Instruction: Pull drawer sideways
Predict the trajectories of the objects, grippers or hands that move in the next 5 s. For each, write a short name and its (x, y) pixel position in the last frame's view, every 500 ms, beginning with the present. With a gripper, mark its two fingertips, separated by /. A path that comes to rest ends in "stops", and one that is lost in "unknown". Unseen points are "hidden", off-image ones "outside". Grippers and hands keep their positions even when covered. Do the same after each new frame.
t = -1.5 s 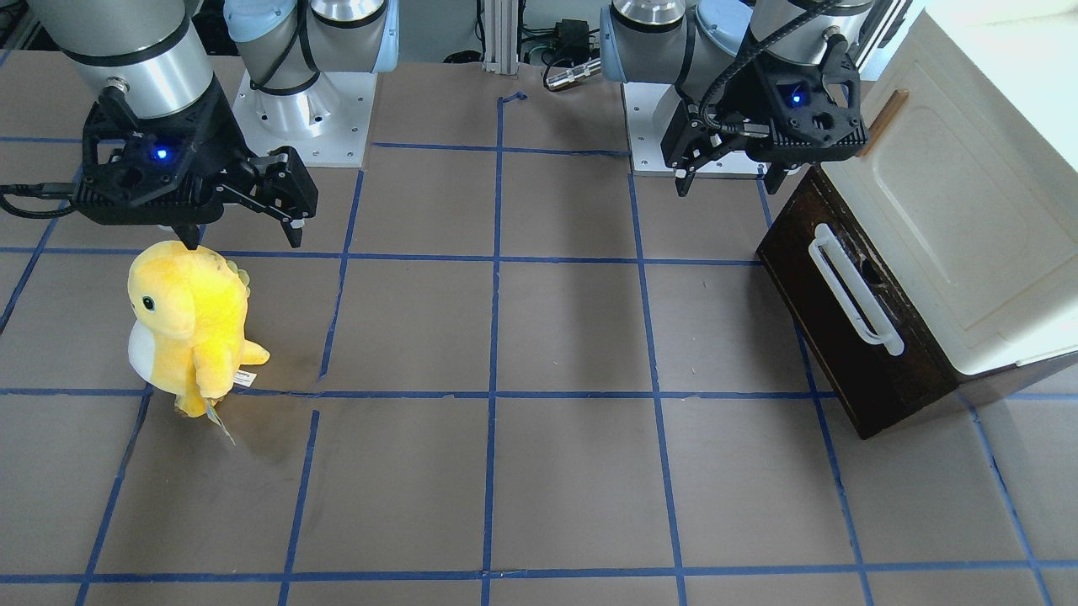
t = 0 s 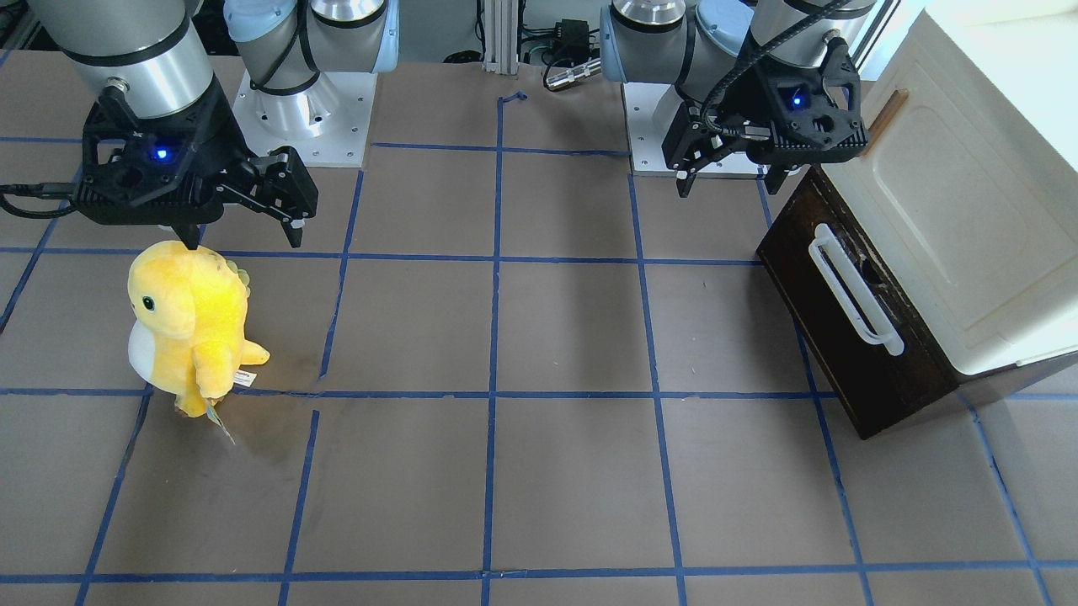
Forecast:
robot's left gripper: (764, 188)/(685, 192) (764, 188)/(684, 192) (764, 190)/(685, 194) (781, 233)/(706, 250) (776, 278)/(708, 309) (795, 290)/(734, 325) (799, 278)/(743, 310) (832, 260)/(774, 289) (869, 273)/(812, 296) (883, 284)/(829, 306) (884, 277)/(833, 303)

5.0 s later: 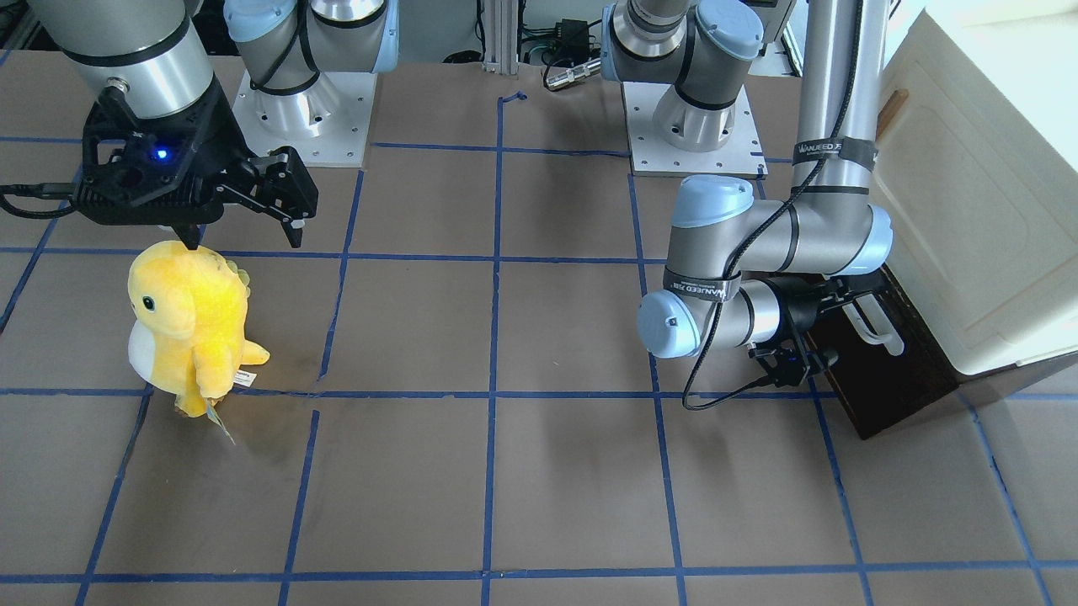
robot's left gripper: (885, 277)/(833, 303) (886, 278)/(839, 302) (879, 285)/(835, 305) (870, 284)/(827, 303) (866, 283)/(831, 298) (864, 285)/(840, 295) stops

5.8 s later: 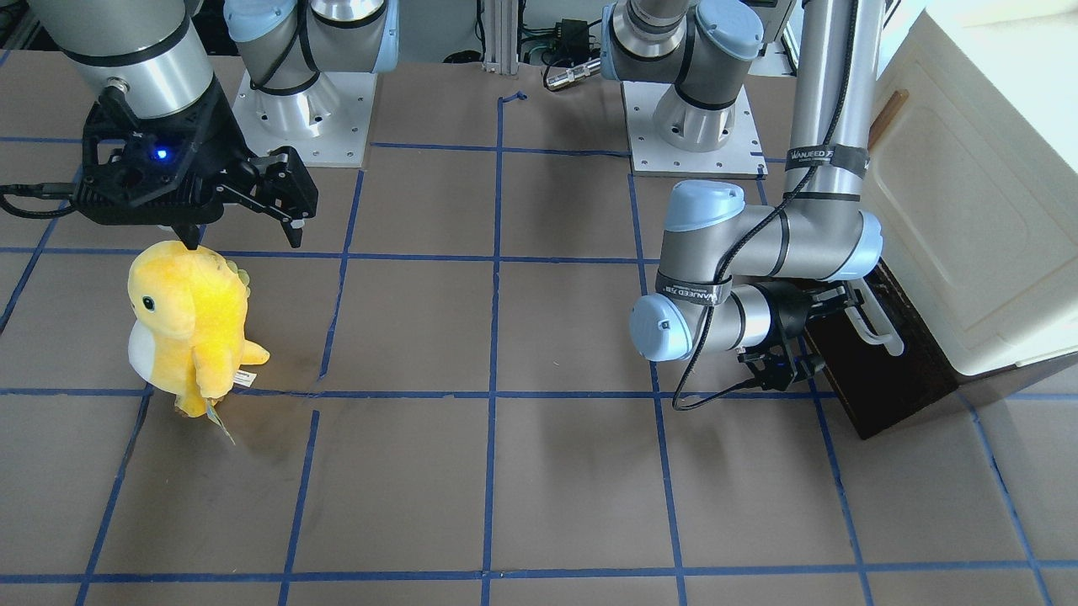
dark wooden drawer with white handle: (910, 293) (910, 294) (909, 295) (904, 296) (899, 298) (894, 300) (892, 300) stops
robot's left gripper: (860, 293)/(848, 298) (861, 294)/(848, 299) (858, 298)/(846, 303) (845, 307)/(833, 312) (841, 310)/(829, 314) (840, 310)/(828, 314) (839, 312)/(827, 317) (836, 316)/(824, 320) stops

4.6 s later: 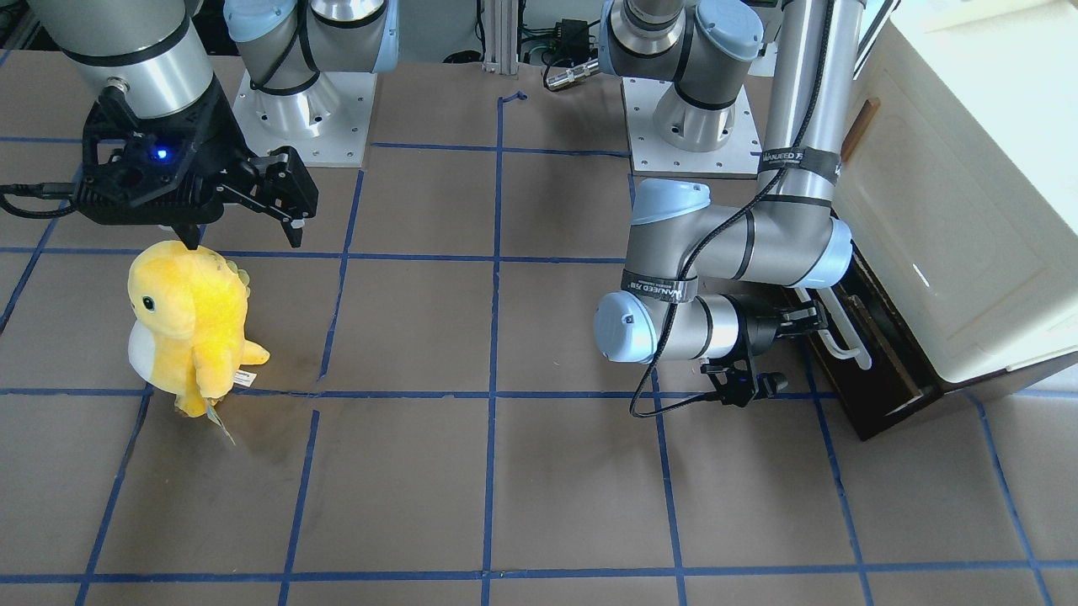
dark wooden drawer with white handle: (886, 303) (884, 303) (882, 303) (880, 303) (877, 304) (873, 306) (867, 307) (860, 307) (854, 308) (849, 310) (844, 311)
robot's left gripper: (830, 318)/(818, 322) (829, 319)/(817, 323) (827, 320)/(815, 324) (825, 321)/(813, 325) (821, 321)/(808, 325) (815, 323)/(803, 326) (810, 324)/(798, 327) (801, 328)/(789, 331) (795, 332)/(782, 335) (789, 335)/(777, 338) (780, 339)/(768, 343)

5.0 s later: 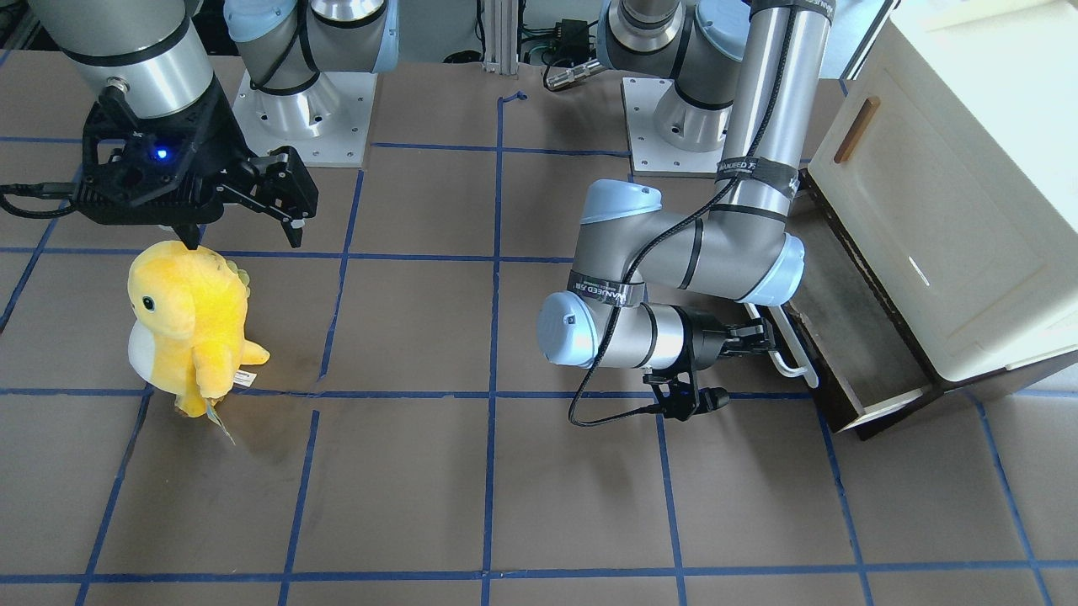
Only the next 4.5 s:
robot's left gripper: (780, 339)/(768, 343) (778, 340)/(766, 343) (793, 332)/(759, 338) (811, 326)/(742, 334) (802, 291)/(720, 302) (793, 229)/(704, 235) (790, 203)/(702, 202) (783, 198)/(697, 192) (774, 190)/(690, 183) (776, 188)/(692, 182)

